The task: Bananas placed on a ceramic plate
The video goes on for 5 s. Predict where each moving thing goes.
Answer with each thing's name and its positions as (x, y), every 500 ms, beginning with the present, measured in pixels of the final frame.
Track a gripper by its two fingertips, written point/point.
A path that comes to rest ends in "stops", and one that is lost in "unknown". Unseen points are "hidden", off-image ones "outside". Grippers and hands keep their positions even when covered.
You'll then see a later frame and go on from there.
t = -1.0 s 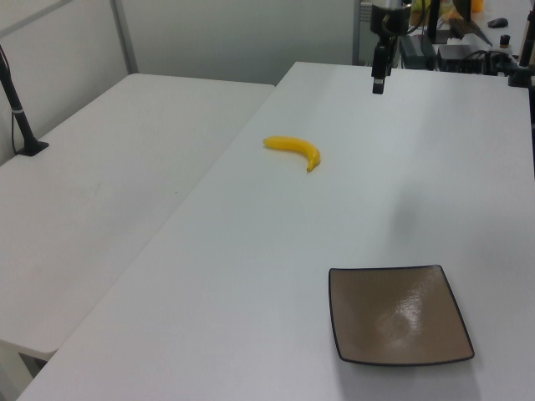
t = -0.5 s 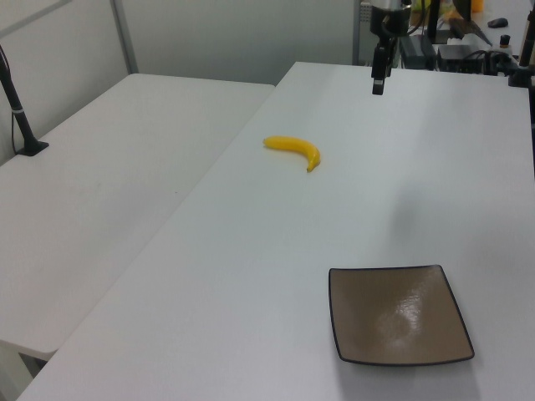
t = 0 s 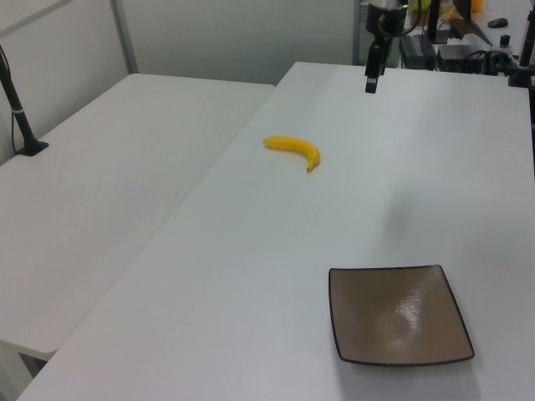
yellow banana: (297, 149) (297, 149) (297, 149) (297, 149) (297, 149) (297, 148) (295, 143) (302, 123) (330, 118) (360, 135) (379, 175)
gripper: (378, 76)/(370, 92) (360, 84)/(344, 98) (336, 104)/(314, 116) (324, 114)/(300, 125) (318, 128)/(295, 139) (316, 142)/(296, 153) (308, 147)/(301, 150) (316, 122)/(309, 127) (341, 114)/(335, 119) (372, 130)/(368, 136) (388, 170)/(387, 177)

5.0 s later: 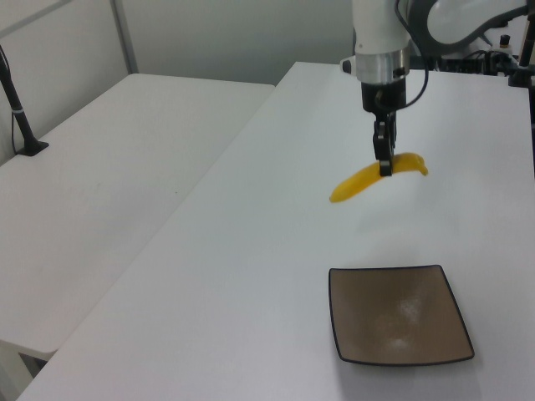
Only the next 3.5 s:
yellow banana: (379, 173) (384, 234) (394, 313) stops
gripper: (388, 169)/(386, 175) (391, 226)/(390, 234) (396, 232)/(393, 259) (378, 192)/(374, 220) (369, 114)/(359, 135) (377, 96)/(365, 111) (379, 97)/(367, 112) (390, 96)/(379, 111)

